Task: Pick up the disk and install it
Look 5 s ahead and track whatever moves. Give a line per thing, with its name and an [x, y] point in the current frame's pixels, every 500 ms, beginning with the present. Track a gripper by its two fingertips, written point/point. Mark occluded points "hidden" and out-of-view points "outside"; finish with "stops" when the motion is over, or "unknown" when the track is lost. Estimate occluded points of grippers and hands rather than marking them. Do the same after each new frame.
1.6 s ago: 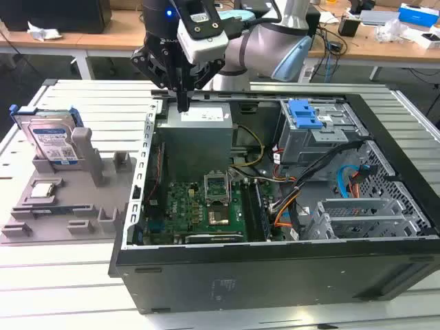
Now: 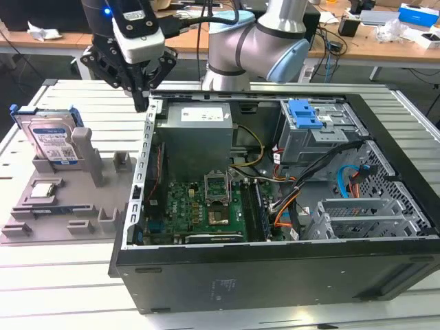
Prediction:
gripper: [138, 110]/[137, 110] [128, 110]/[127, 110] [118, 110]/[117, 110] [109, 110]/[108, 110] [93, 110]/[93, 110] [80, 110]/[80, 110] [65, 110]/[64, 110] [55, 110]/[55, 110] [39, 110]/[39, 110] [25, 110]/[25, 110] [16, 110]/[16, 110]

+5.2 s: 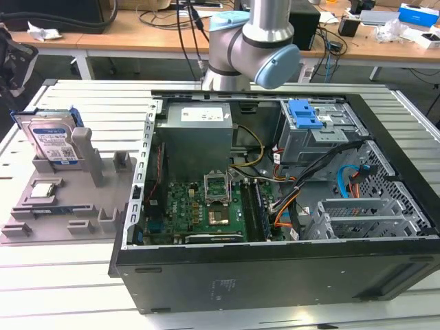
gripper: [13, 110]/[12, 110] outside outside outside outside outside outside stops

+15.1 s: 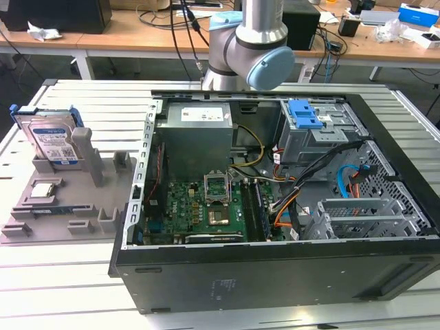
gripper: outside outside outside outside [7, 80]/outside [13, 85]/outside [26, 87]/[12, 102] [29, 90]/[16, 104] [31, 92]/[18, 107] [33, 96]/[21, 111] [35, 98]/[22, 113]

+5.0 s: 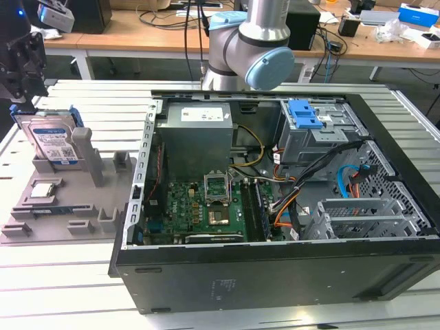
gripper: [35, 98]/[22, 113] [37, 102]/[25, 117] [40, 107]/[29, 122] [42, 110]/[31, 125] [43, 110]/[33, 125] [42, 113]/[33, 128] [43, 117]/[34, 132] [45, 121]/[36, 135] [44, 122]/[35, 137] [44, 123]/[35, 138] [48, 123]/[39, 138]

